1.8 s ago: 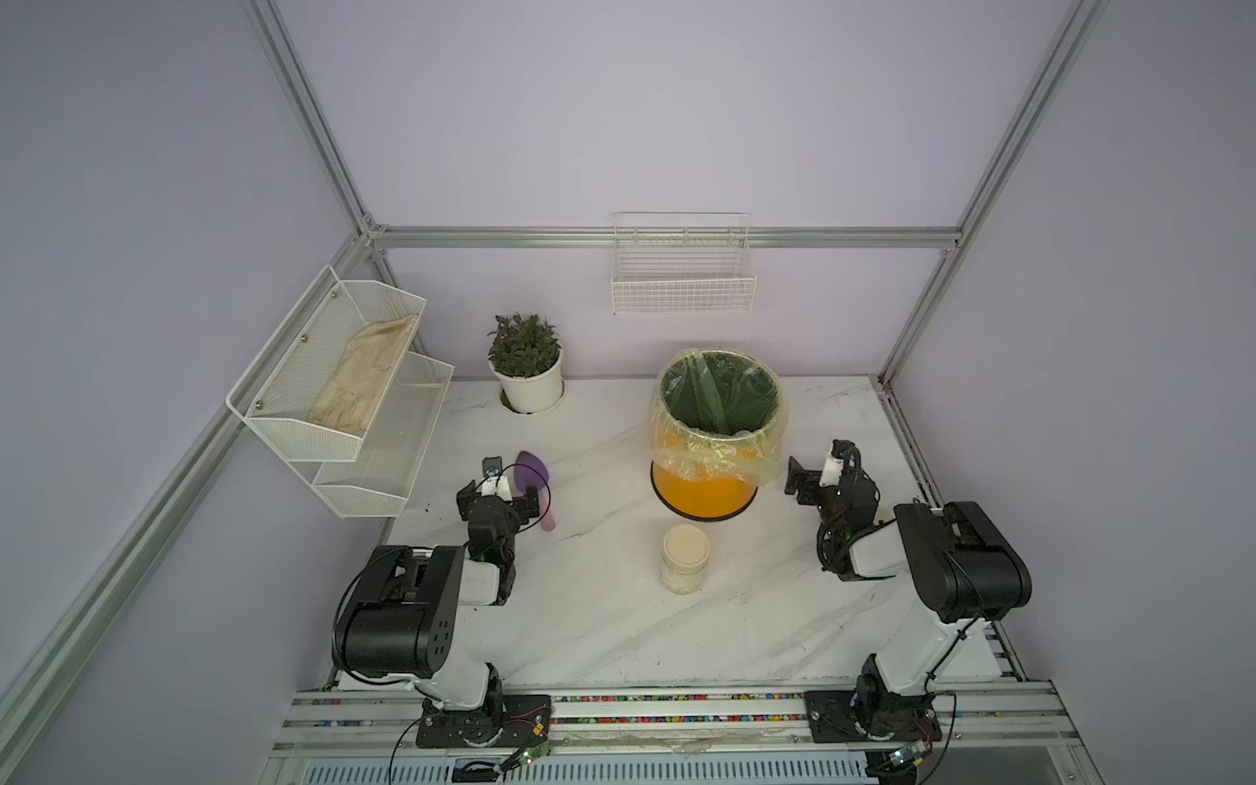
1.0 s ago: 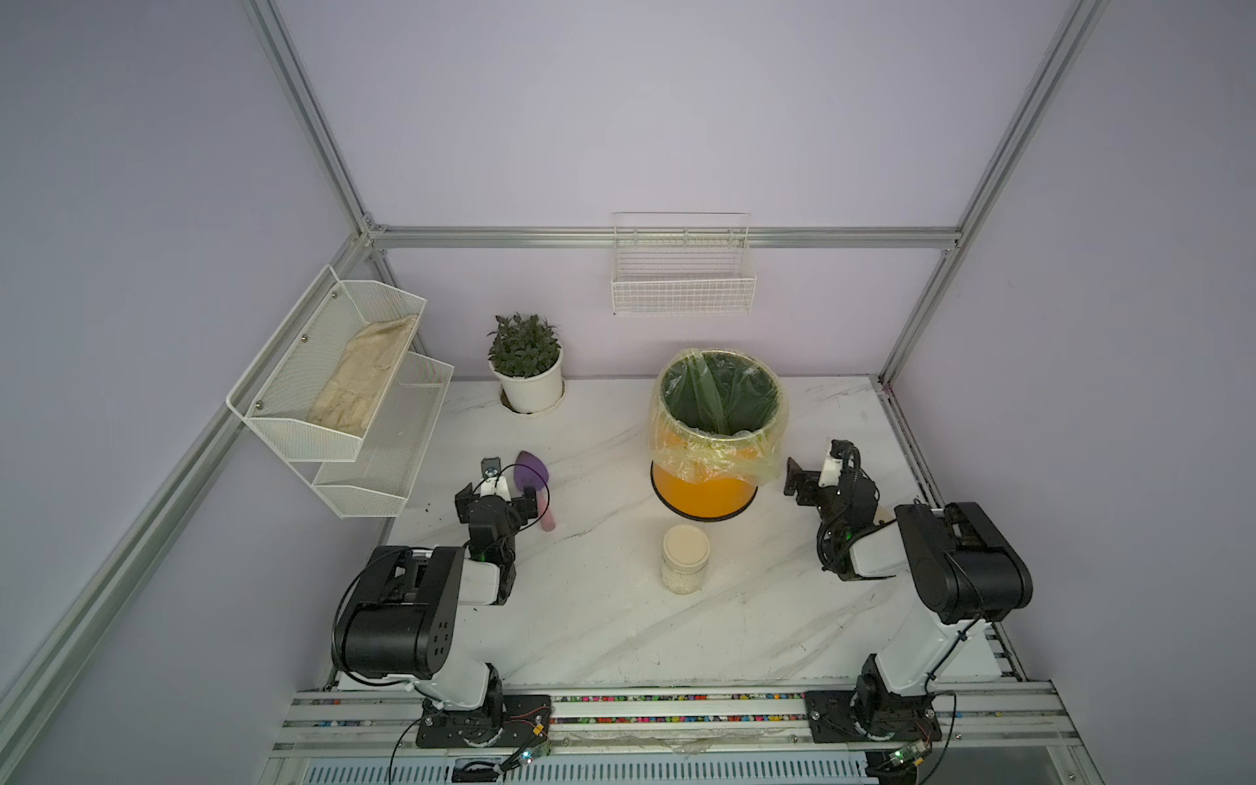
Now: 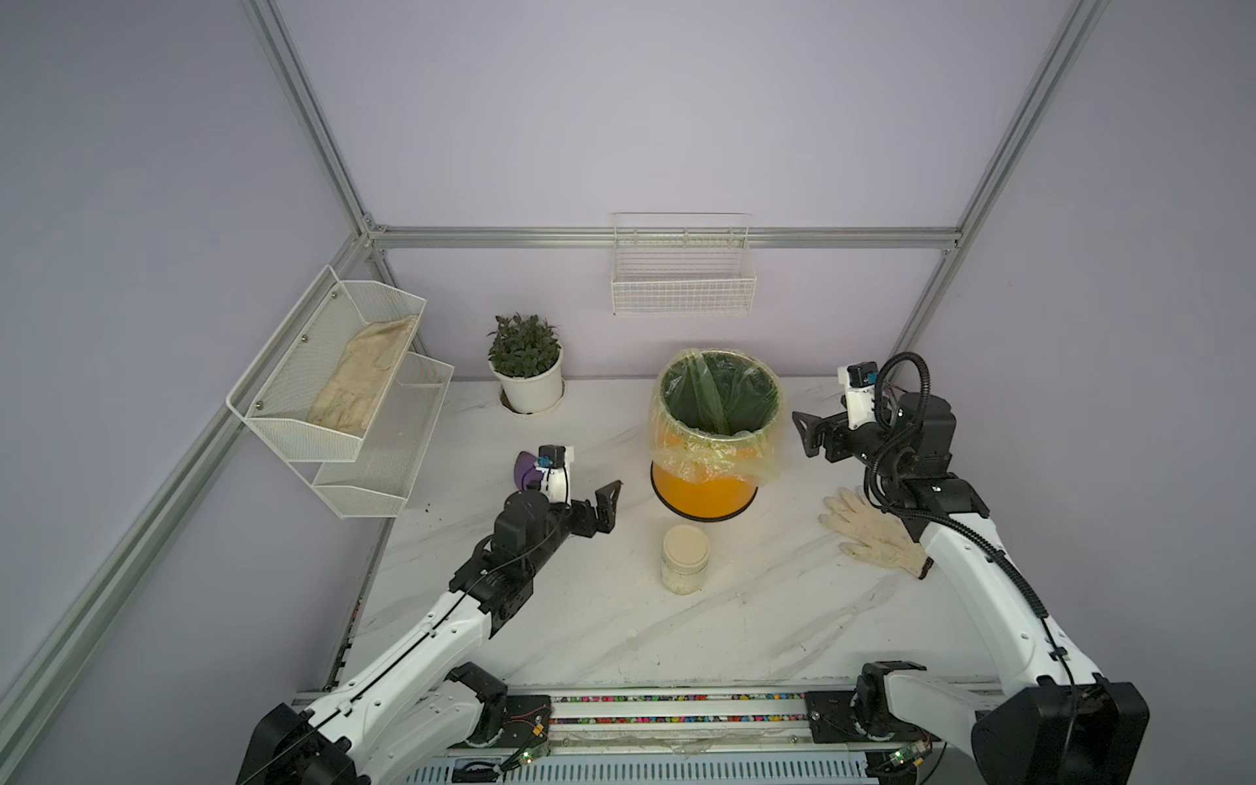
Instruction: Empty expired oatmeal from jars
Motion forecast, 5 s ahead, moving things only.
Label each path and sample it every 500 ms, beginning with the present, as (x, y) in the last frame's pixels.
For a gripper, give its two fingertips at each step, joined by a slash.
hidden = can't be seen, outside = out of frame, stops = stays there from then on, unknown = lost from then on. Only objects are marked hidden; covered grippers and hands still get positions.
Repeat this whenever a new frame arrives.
robot's left gripper: (571, 476)/(619, 484) (623, 539)/(668, 565) (626, 561)/(669, 591) (625, 569)/(669, 598) (621, 570)/(666, 597) (623, 571)/(668, 599) (640, 570)/(683, 601) (657, 547)/(702, 575) (665, 545)/(709, 570) (666, 549)/(711, 575) (660, 554)/(704, 580)
robot's right gripper: (794, 414)/(842, 399) (738, 482)/(765, 450) (698, 549)/(715, 510) (680, 572)/(697, 532) (676, 567)/(694, 524) (677, 563)/(693, 525) (673, 561)/(688, 524) (673, 562)/(688, 525) (676, 555)/(691, 522) (676, 545)/(693, 518) (682, 537)/(701, 513)

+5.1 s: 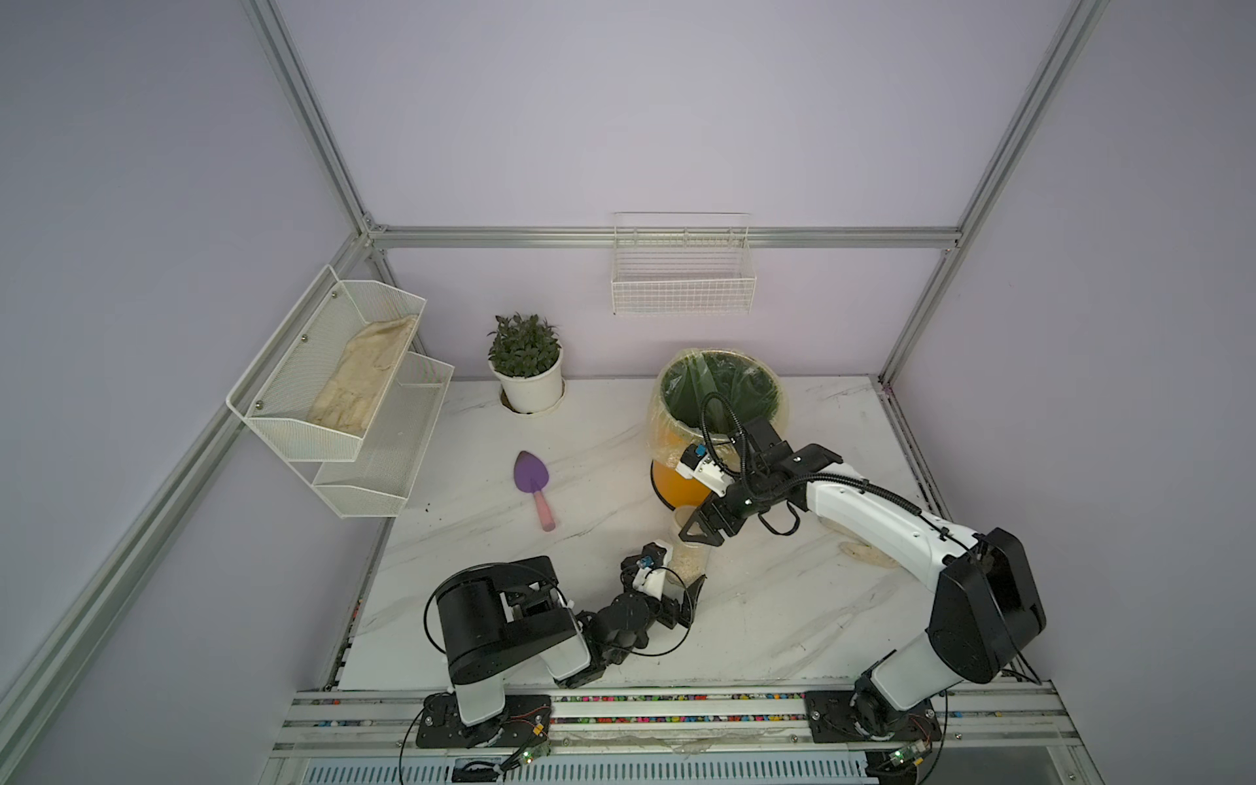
robot's right gripper: (683, 536)/(702, 512) (685, 534)/(703, 512) (684, 535)/(702, 514) (683, 534)/(701, 514) (683, 536)/(701, 515) (684, 536)/(701, 515) (692, 545)/(706, 521) (699, 556)/(705, 523) (699, 556)/(703, 522) (707, 538)/(712, 508) (714, 534)/(719, 504)

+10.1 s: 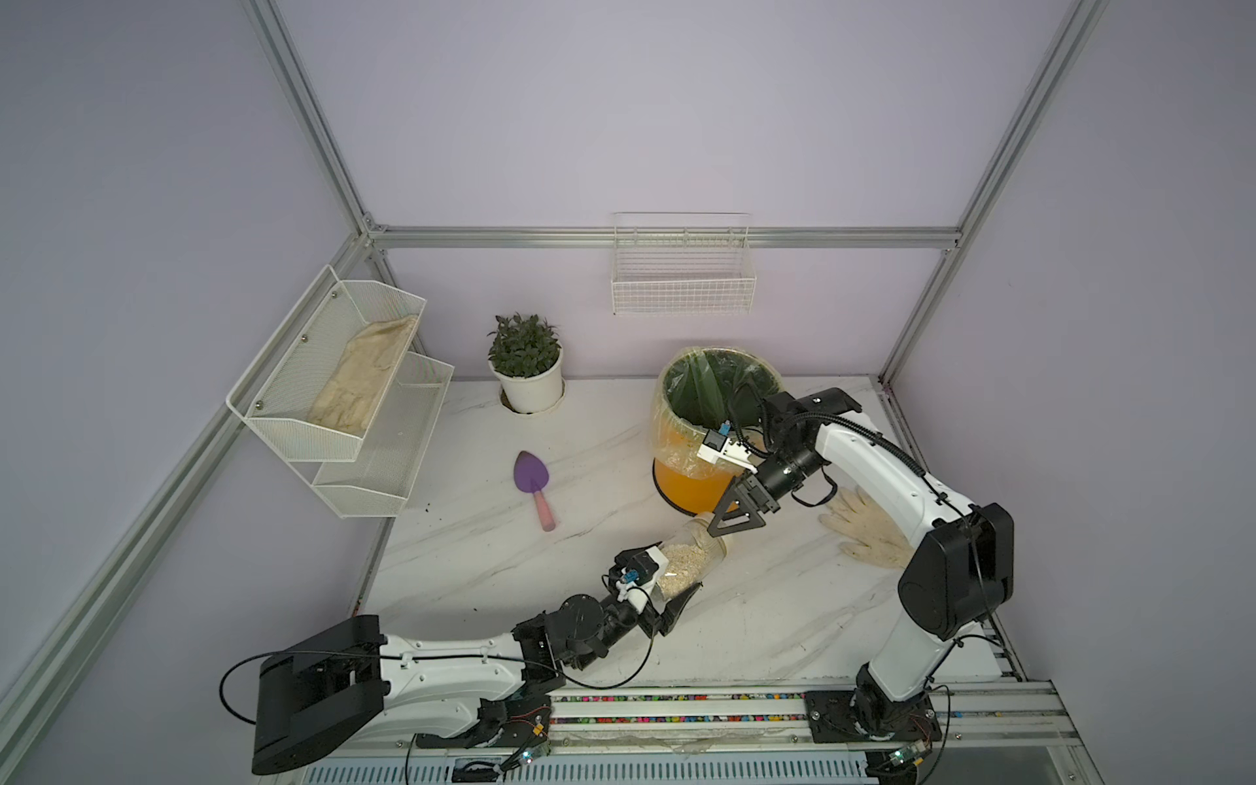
clear oatmeal jar: (689, 555) (687, 563) (689, 560) (690, 556) (697, 551) (708, 546) (720, 541) (727, 538) (730, 536) (705, 546) (692, 551)
beige jar lid: (710, 532) (701, 548) (701, 545) (701, 542) (708, 535) (721, 530) (733, 525) (742, 521) (745, 518) (719, 530) (710, 532)
robot's left gripper: (665, 546)/(697, 582) (660, 555)/(692, 588) (653, 564)/(682, 594) (665, 553)/(694, 582) (669, 554)/(697, 584) (678, 549)/(706, 578) (685, 544)/(713, 573) (689, 541)/(717, 570) (690, 541)/(717, 570) (680, 544)/(708, 572) (662, 558)/(689, 589)
robot's right gripper: (710, 533)/(714, 522) (727, 547)/(740, 519) (724, 551)/(740, 524) (720, 552)/(738, 529) (718, 549)/(737, 527) (726, 546)/(747, 524) (732, 545)/(755, 524) (734, 545)/(757, 523) (736, 545)/(759, 523) (739, 539)/(762, 518) (734, 530)/(750, 516)

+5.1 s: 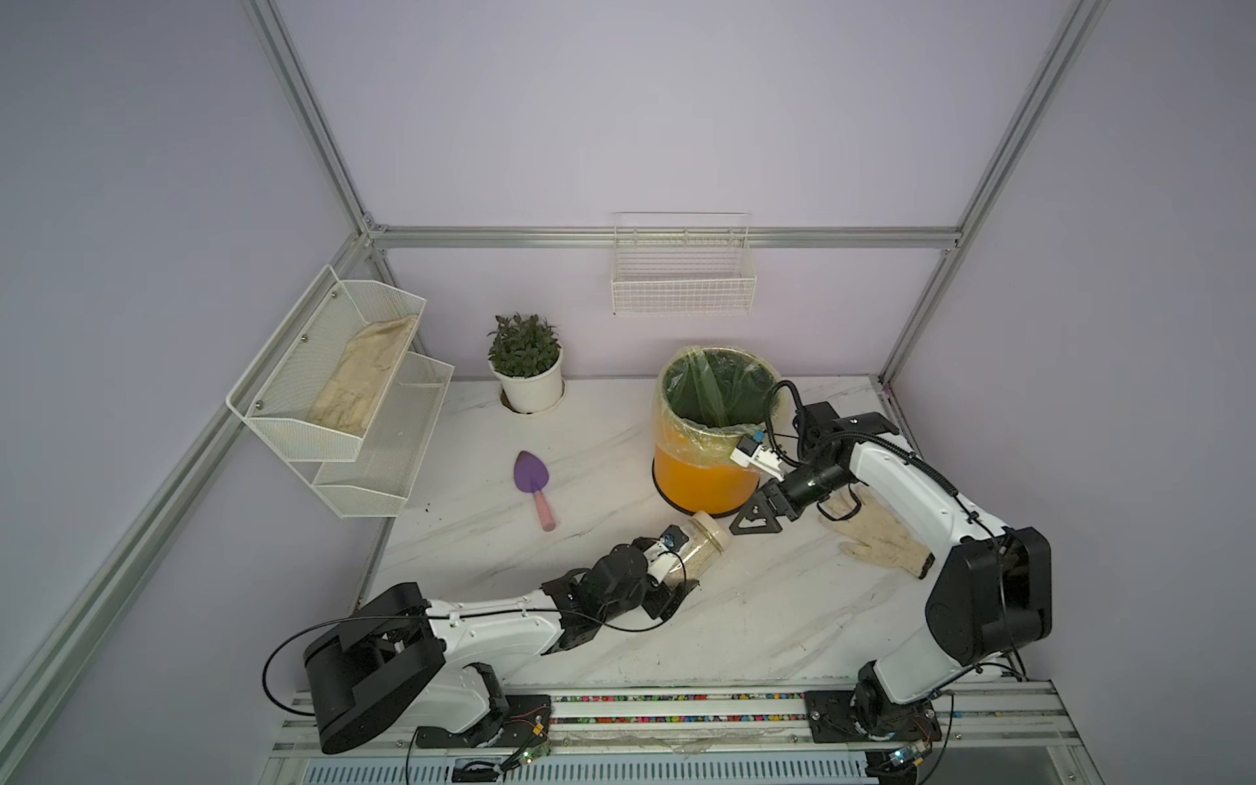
clear oatmeal jar: (691, 551) (701, 546) (706, 548) (710, 546) (719, 543) (729, 540) (736, 536) stops
beige jar lid: (710, 532) (719, 525) (724, 528) (727, 526) (736, 524) (745, 520) (754, 517) (756, 520) stops
robot's left gripper: (668, 548)/(695, 581) (685, 547)/(711, 584) (685, 541)/(712, 579) (685, 541)/(712, 579) (696, 538)/(723, 577) (701, 536)/(728, 575) (715, 529)/(743, 566) (719, 533)/(743, 572) (725, 536)/(746, 577) (711, 531)/(736, 568) (720, 543)/(743, 584)
robot's right gripper: (732, 529)/(747, 517) (730, 522)/(740, 512) (732, 530)/(739, 524) (733, 533)/(737, 527) (734, 529)/(739, 522) (740, 533)/(745, 523) (747, 530)/(756, 511) (752, 540)/(757, 513) (767, 558)/(759, 510) (750, 519)/(755, 469) (736, 508)/(749, 489)

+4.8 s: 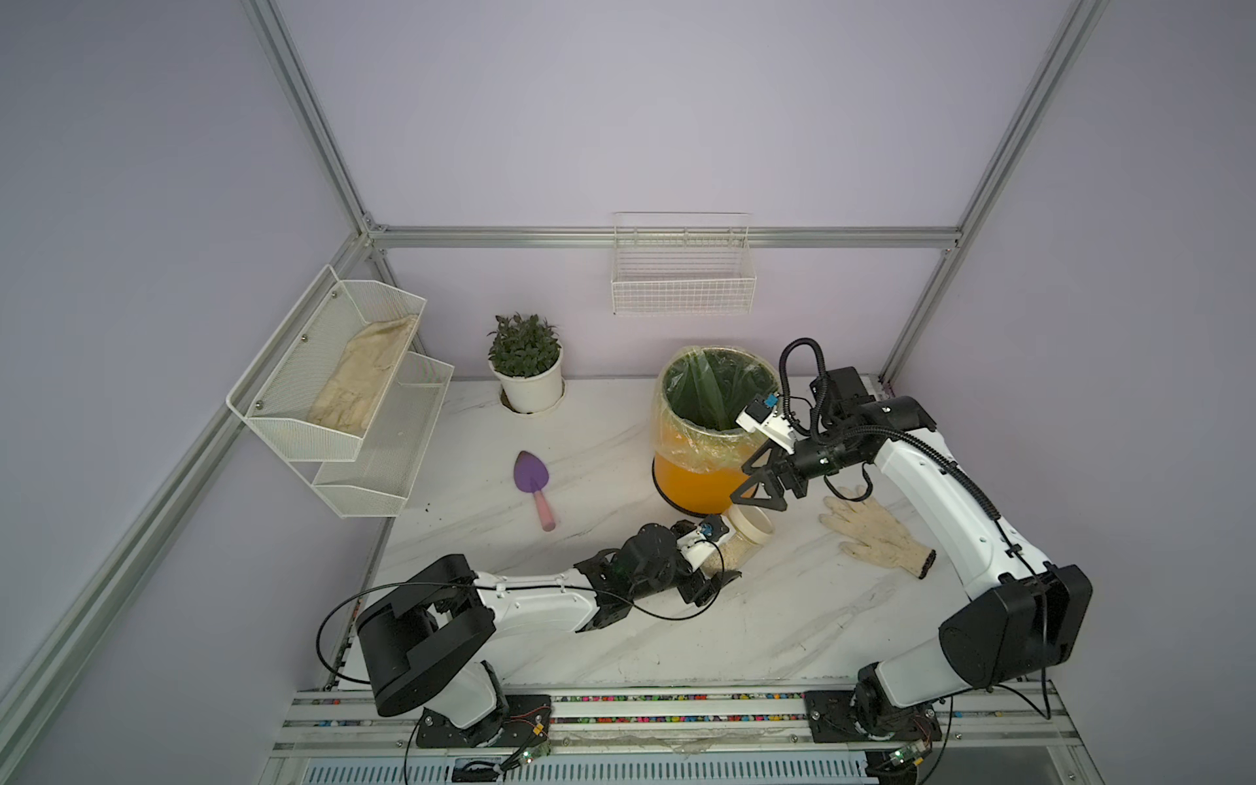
clear oatmeal jar: (736, 544) (746, 546) (739, 537) (729, 532) (721, 530) (720, 534) (704, 516) (703, 514) (697, 514) stops
beige jar lid: (750, 524) (760, 530) (754, 519) (748, 514) (740, 512) (740, 516) (749, 505) (762, 514) (784, 567) (789, 582) (790, 584)
robot's left gripper: (714, 535)/(738, 573) (718, 537)/(741, 578) (710, 527)/(735, 567) (703, 524)/(729, 563) (699, 522)/(724, 561) (698, 522)/(723, 562) (682, 513)/(710, 548) stops
robot's right gripper: (732, 498)/(743, 471) (742, 522)/(756, 505) (738, 523)/(753, 511) (739, 526)/(751, 515) (738, 528)/(745, 510) (742, 536)/(741, 501) (753, 537)/(747, 490) (769, 541)/(765, 495) (793, 596)/(788, 555) (795, 605)/(794, 568) (793, 595)/(794, 550)

